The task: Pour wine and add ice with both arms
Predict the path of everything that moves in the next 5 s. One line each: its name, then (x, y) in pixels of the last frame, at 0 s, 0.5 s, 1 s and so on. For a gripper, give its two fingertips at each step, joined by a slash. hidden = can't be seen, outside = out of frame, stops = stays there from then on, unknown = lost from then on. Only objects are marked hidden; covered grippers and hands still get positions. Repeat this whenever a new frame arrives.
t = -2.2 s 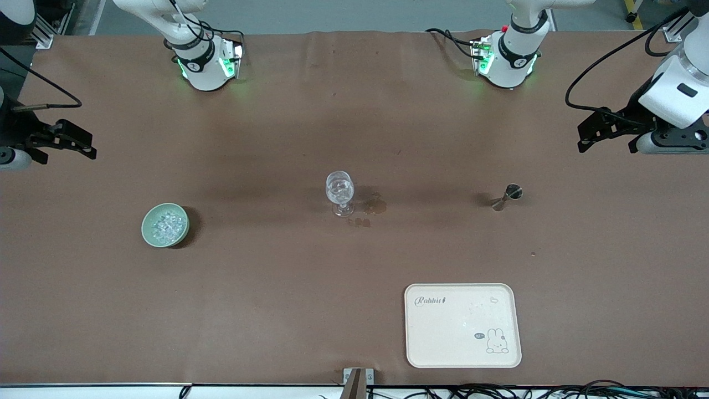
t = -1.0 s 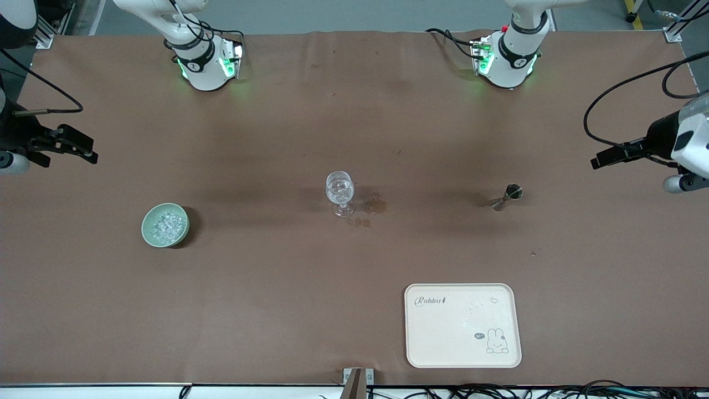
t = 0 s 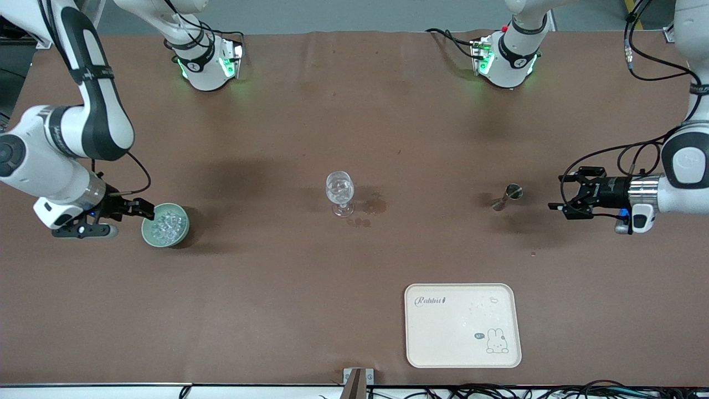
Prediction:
steel jigger: (511, 195) (511, 195) (511, 195) (511, 195) (511, 195) (508, 194) (490, 192) (455, 191) (416, 191) (388, 188) (369, 182)
small ice cube: (170, 225) (170, 225) (170, 225) (170, 225) (170, 225) (143, 217) (96, 189) (88, 173) (92, 162) (94, 156) (93, 156)
robot's left gripper: (550, 205)/(559, 180) (531, 215)/(536, 190) (508, 212)/(514, 189) (499, 206)/(504, 188) (498, 202)/(502, 191) (498, 199)/(500, 193) (483, 198)/(485, 192) (449, 200)/(451, 194) (407, 201)/(409, 193) (374, 195)/(376, 187) (370, 192)/(371, 184)
robot's right gripper: (120, 217)/(150, 216) (139, 224)/(164, 223) (150, 226)/(167, 225) (154, 227)/(170, 226) (159, 226)/(168, 226) (139, 224)/(147, 223) (81, 193)/(91, 193) (84, 159)/(95, 159) stops

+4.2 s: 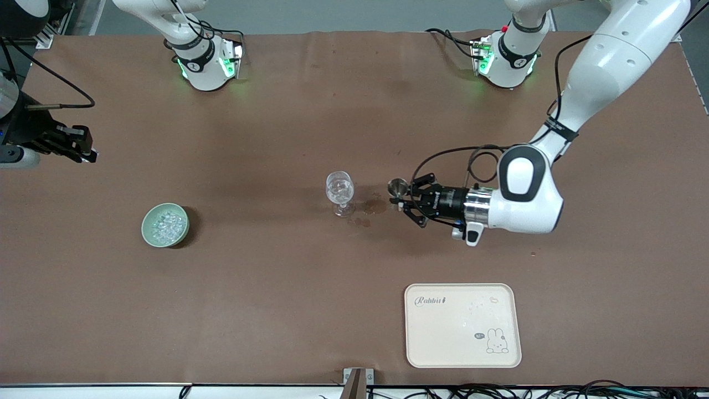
steel jigger: (397, 191) (379, 185) (360, 179) (351, 176) (347, 175) (347, 176) (349, 179) (355, 178) (386, 204) (434, 249) (466, 279)
small ice cube: (94, 156) (93, 156) (92, 156) (92, 156) (92, 156) (92, 156) (92, 156) (93, 156) (126, 163) (168, 173) hidden
robot's left gripper: (391, 200)/(393, 192) (369, 191)/(371, 184) (364, 188)/(366, 181) (359, 187)/(360, 179) (356, 184)/(356, 177) (357, 185)/(358, 178) (361, 189)/(362, 182) (354, 183)/(355, 175) (389, 212)/(390, 204) (436, 266)/(435, 257) (472, 297)/(470, 289)
robot's right gripper: (83, 158)/(94, 158) (82, 159)/(93, 158) (82, 159)/(92, 158) (81, 159)/(92, 158) (82, 159)/(92, 158) (82, 159)/(92, 158) (82, 159)/(93, 158) (82, 159)/(93, 158) (100, 162)/(111, 161) (205, 179)/(215, 178) (296, 196)/(305, 195)

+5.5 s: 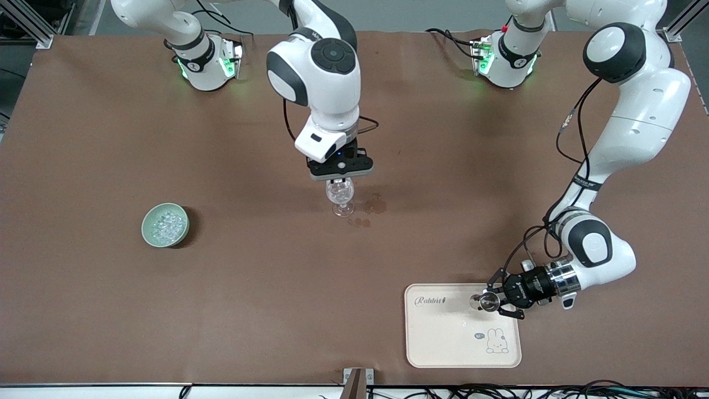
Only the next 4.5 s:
robot's left gripper: (479, 308)/(475, 301) (475, 313)/(471, 306) (477, 316)/(472, 306) (481, 320)/(471, 300) (501, 315)/(491, 283) (523, 279)/(530, 249) (541, 252)/(563, 230) (557, 223)/(594, 213) (568, 195)/(615, 192) (576, 153)/(623, 151)
robot's right gripper: (332, 180)/(341, 179) (334, 178)/(343, 177) (329, 179)/(347, 177) (306, 188)/(342, 186) (218, 217)/(259, 220) (96, 224)/(139, 225) (33, 177)/(78, 182) (42, 147)/(89, 149) (32, 138)/(78, 140) (22, 130)/(70, 130)

